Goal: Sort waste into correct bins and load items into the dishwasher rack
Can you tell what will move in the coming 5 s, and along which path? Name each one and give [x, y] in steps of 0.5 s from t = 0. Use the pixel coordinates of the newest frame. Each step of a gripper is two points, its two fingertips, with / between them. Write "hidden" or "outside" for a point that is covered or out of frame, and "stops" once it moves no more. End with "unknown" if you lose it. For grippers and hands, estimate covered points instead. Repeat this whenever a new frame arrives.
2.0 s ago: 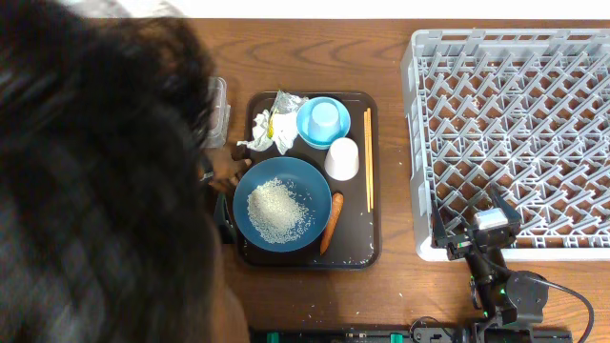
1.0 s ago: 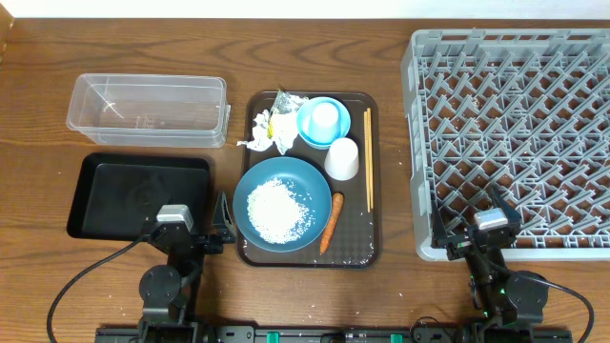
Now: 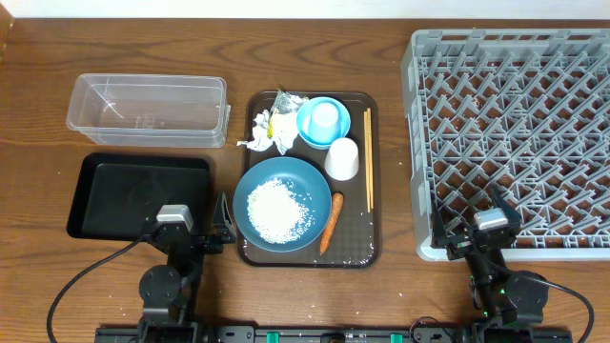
robot's left gripper: [173, 195]/[223, 194] [173, 195]/[223, 194] [182, 186]/[231, 191] [188, 182]/[233, 190] [190, 179]/[236, 193] [245, 192]/[277, 226] [275, 192]/[291, 227] [256, 152]/[284, 161] [198, 152]/[249, 152] [262, 187]/[311, 194] [283, 201]/[330, 214]

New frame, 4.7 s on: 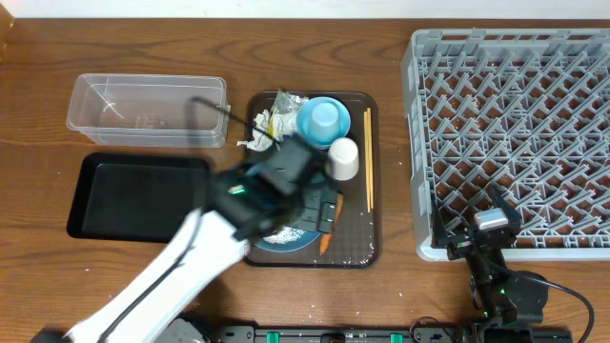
dark blue plate: [282, 204] [282, 204] [282, 204] [282, 204] [282, 204] [282, 204] [281, 200] [279, 196] [276, 194] [270, 191] [244, 184]
white rice: [276, 211] [276, 211] [276, 211] [276, 211] [276, 211] [276, 210] [275, 206] [274, 201] [273, 198] [268, 194] [244, 186]
robot's left gripper: [282, 198]/[333, 210] [286, 202]/[330, 215] [294, 205]/[331, 216] [301, 210]/[337, 222] [302, 219]/[330, 229] [305, 216]/[330, 225] [309, 216]/[327, 223] [314, 218]/[321, 221] [317, 220]/[318, 220] [320, 204]/[321, 204] [289, 185]/[290, 185]

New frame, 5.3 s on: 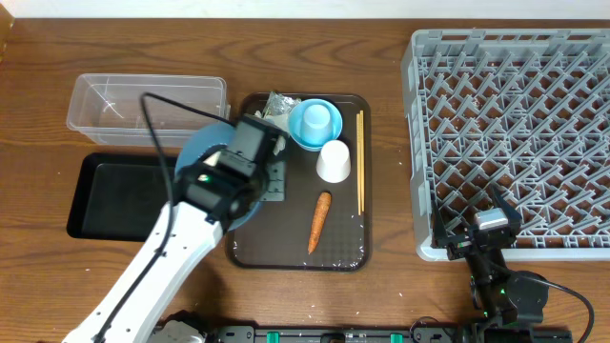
dark blue plate: [221, 178] [188, 172] [170, 169] [160, 166] [158, 165] [155, 163] [149, 159] [132, 161] [119, 170] [130, 178] [140, 184]
white rice: [222, 183] [191, 189] [172, 189] [159, 187] [155, 192] [152, 198] [150, 201] stops
robot's left gripper: [269, 174]/[270, 174] [228, 154]/[229, 154] [195, 143]/[196, 142] [172, 139]/[172, 139] [160, 139]/[160, 139] [157, 137]/[157, 136] [139, 134]/[139, 133] [112, 140]/[112, 139] [96, 148]/[96, 147] [102, 152]/[101, 151] [111, 158]/[110, 158]

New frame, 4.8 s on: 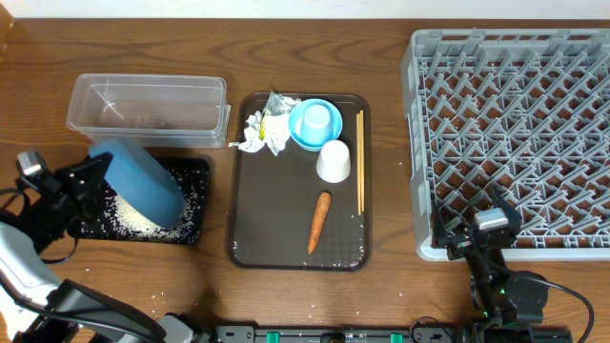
dark blue plate: [137, 183] [143, 187] [177, 177] [211, 183] [245, 188] [263, 189] [271, 191] stops
robot's left gripper: [109, 157]/[109, 156] [113, 160]/[113, 160] [176, 162]/[176, 162] [255, 188]/[256, 188] [292, 189]/[293, 190] [312, 194]/[313, 194] [307, 197]/[318, 199] [323, 208]/[328, 209] [328, 220]/[329, 220] [320, 221]/[320, 221] [329, 221]/[330, 222]

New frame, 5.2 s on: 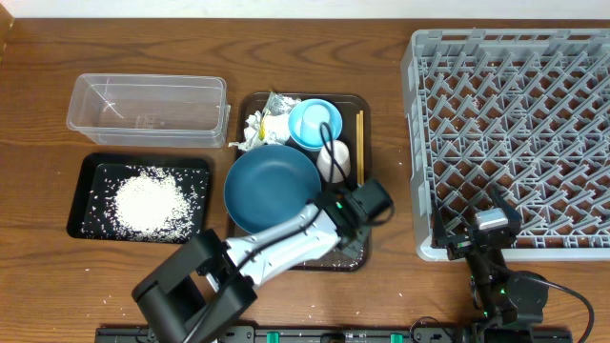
robot's left gripper: [344, 237]/[345, 237] [348, 213]/[350, 214] [331, 213]/[350, 223] [334, 222]/[353, 232] [332, 218]/[351, 228] [329, 217]/[348, 228] [330, 225]/[346, 233] [336, 229]/[343, 233] [330, 201]/[338, 204] [177, 172]/[185, 168] [132, 190]/[137, 183]

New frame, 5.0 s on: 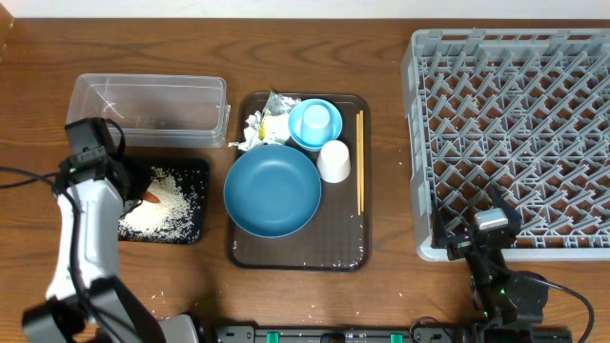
dark blue plate: [273, 191] [273, 191] [273, 191] [273, 191] [273, 191] [276, 195] [286, 202] stops
robot's left gripper: [132, 190]/[137, 183] [131, 198]/[138, 185] [155, 176]/[161, 163] [231, 157]/[257, 149] [289, 180]/[290, 180] [311, 217]/[312, 217] [334, 229]/[335, 230] [261, 180]/[305, 184] [157, 190]/[202, 165] [156, 197]/[200, 170] [125, 212]/[163, 174]

